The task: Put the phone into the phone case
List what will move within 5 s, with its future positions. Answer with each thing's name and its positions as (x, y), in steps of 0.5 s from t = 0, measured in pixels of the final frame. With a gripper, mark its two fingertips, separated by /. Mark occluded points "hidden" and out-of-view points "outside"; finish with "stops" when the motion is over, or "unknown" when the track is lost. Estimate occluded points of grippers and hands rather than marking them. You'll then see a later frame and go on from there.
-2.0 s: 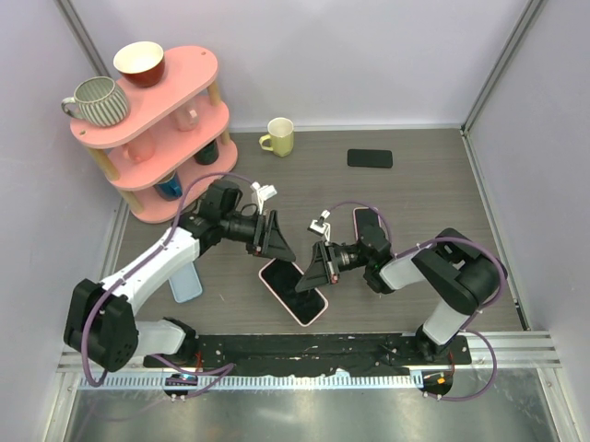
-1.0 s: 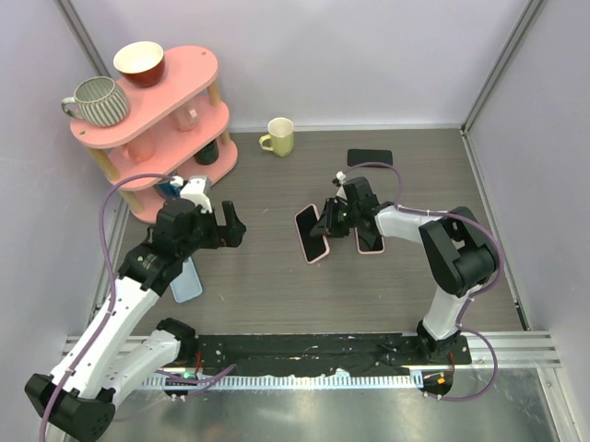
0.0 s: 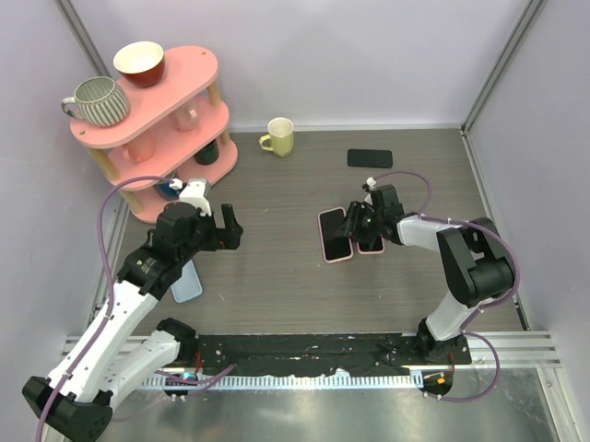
light blue phone case: (183, 275) (183, 275) (183, 275) (183, 275) (186, 274) (229, 265) (280, 279) (290, 275) stops
robot's left gripper: (209, 227)/(241, 228) (203, 230)/(237, 228) (176, 256)/(207, 241) (189, 270)/(207, 256) (197, 267)/(199, 265) (243, 254)/(243, 254) (297, 272)/(297, 272) (300, 275)/(317, 272) (292, 217)/(318, 211) (278, 205)/(303, 202) (272, 208)/(297, 206)
robot's right gripper: (337, 235)/(345, 238) (344, 239)/(360, 244) (339, 231)/(362, 236) (337, 229)/(359, 232) (338, 231)/(359, 233) (346, 226)/(371, 227) (363, 219)/(391, 225) (369, 211)/(398, 220) (379, 158)/(406, 168) (388, 148)/(407, 162) (375, 136)/(391, 149)

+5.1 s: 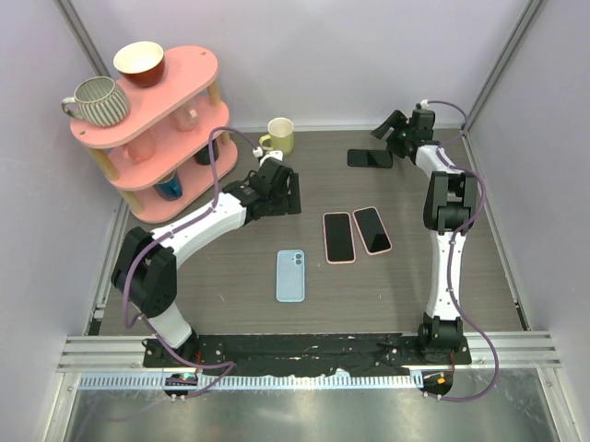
black phone: (370, 158) (363, 165) (354, 172) (358, 172) (369, 172) (372, 172) (372, 171) (371, 170) (370, 169) (371, 169) (377, 170)
robot's left gripper: (271, 208)/(297, 206) (264, 205)/(289, 202) (256, 212)/(281, 208) (245, 210)/(268, 203) (238, 213)/(263, 206) (228, 221)/(254, 216) stops
robot's right gripper: (370, 135)/(385, 148) (346, 145)/(360, 154) (315, 158)/(329, 164) (315, 173)/(331, 177) (347, 185)/(366, 194) (365, 169)/(388, 185) (367, 164)/(387, 180) (366, 162)/(385, 177) (366, 161)/(384, 178) (366, 162)/(385, 178) (371, 171)/(391, 180)

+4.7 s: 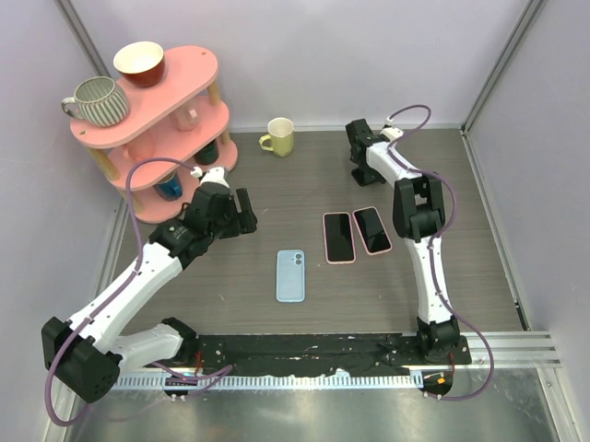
black phone: (372, 170) (382, 170) (370, 170) (335, 175) (313, 191) (294, 214) (283, 248) (283, 262) (286, 268) (289, 271) (290, 273)
robot's left gripper: (229, 223)/(255, 218) (229, 225)/(254, 220) (228, 225)/(253, 220) (224, 226)/(249, 221) (217, 230)/(243, 224) (201, 232)/(228, 223) (195, 243)/(222, 233) (191, 244)/(218, 233) (191, 244)/(219, 233) (192, 244)/(219, 233) (200, 247)/(225, 238)
robot's right gripper: (367, 165)/(387, 180) (373, 171)/(394, 178) (358, 173)/(380, 175) (315, 181)/(336, 180) (304, 190)/(325, 189) (284, 224)/(307, 221) (271, 240)/(296, 237) (272, 272)/(297, 267) (274, 270)/(300, 266) (276, 271)/(304, 268) (276, 268)/(304, 265)

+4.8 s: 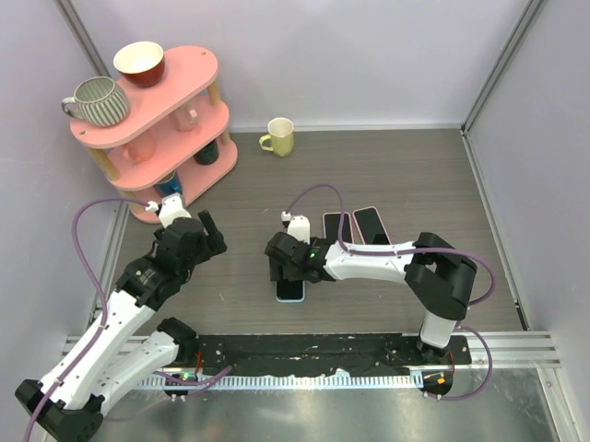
robot's left gripper: (193, 245)/(220, 234) (230, 253)/(250, 248) (255, 264)/(269, 260) (259, 271)/(273, 266) (264, 269)/(277, 264) (274, 268)/(279, 265) (274, 268)/(278, 266) stops
robot's right gripper: (277, 271)/(305, 268) (286, 269)/(311, 266) (296, 275)/(312, 274) (298, 276)/(301, 276) (298, 274)/(310, 273) (298, 271)/(311, 272) (289, 270)/(302, 271) (288, 267)/(301, 271) (289, 266)/(300, 271) (292, 271)/(299, 274) (291, 271)/(297, 274)

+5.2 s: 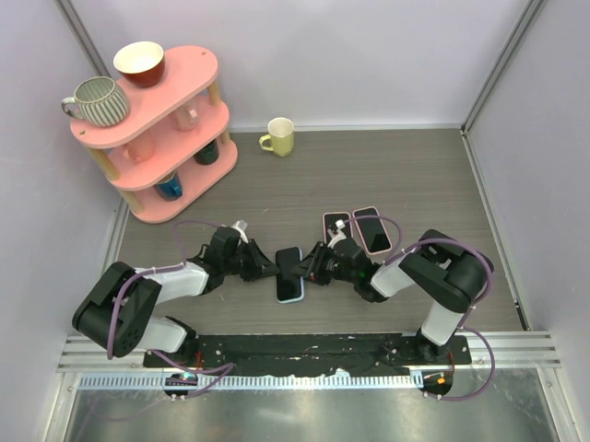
light blue phone case: (290, 275) (290, 275) (287, 272) (285, 271) (286, 267) (289, 266) (291, 263) (292, 253) (291, 245) stops
black phone: (289, 274) (289, 274) (287, 272) (285, 270) (286, 267) (289, 266) (291, 263) (292, 253) (291, 245) stops
robot's left gripper: (277, 272)/(279, 270) (276, 276)/(279, 273) (260, 249)/(274, 243) (267, 265)/(278, 258) (276, 253)/(276, 252) (279, 251)/(280, 251) (280, 252)/(283, 252) (285, 255)/(287, 256) (289, 253)/(290, 253) stops
robot's right gripper: (289, 271)/(293, 273) (290, 273)/(292, 275) (287, 272)/(288, 273) (284, 264)/(284, 265) (285, 262)/(286, 263) (288, 263)/(289, 262) (291, 262)/(292, 261) (293, 251)/(293, 249) (289, 242)/(292, 237) (295, 218)/(297, 217) (295, 221)/(296, 220)

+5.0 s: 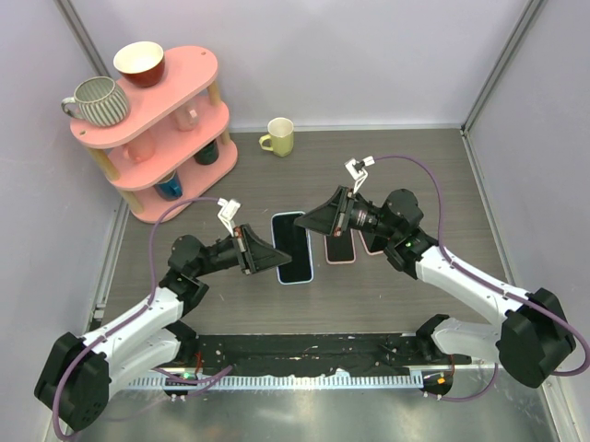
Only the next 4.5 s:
light blue phone case: (292, 248) (296, 260) (298, 270) (300, 276) (300, 280) (300, 279) (300, 278) (300, 275) (299, 272) (298, 269)
black phone: (292, 248) (296, 260) (298, 270) (300, 276) (300, 280) (300, 279) (300, 278) (300, 275) (299, 272) (298, 269)
robot's right gripper: (295, 222)/(296, 220) (298, 232)/(299, 231) (301, 254)/(301, 253) (301, 254)/(301, 253) (301, 253)/(301, 252) (301, 253)/(300, 252) (300, 251)/(299, 251) (299, 245)/(299, 244) stops

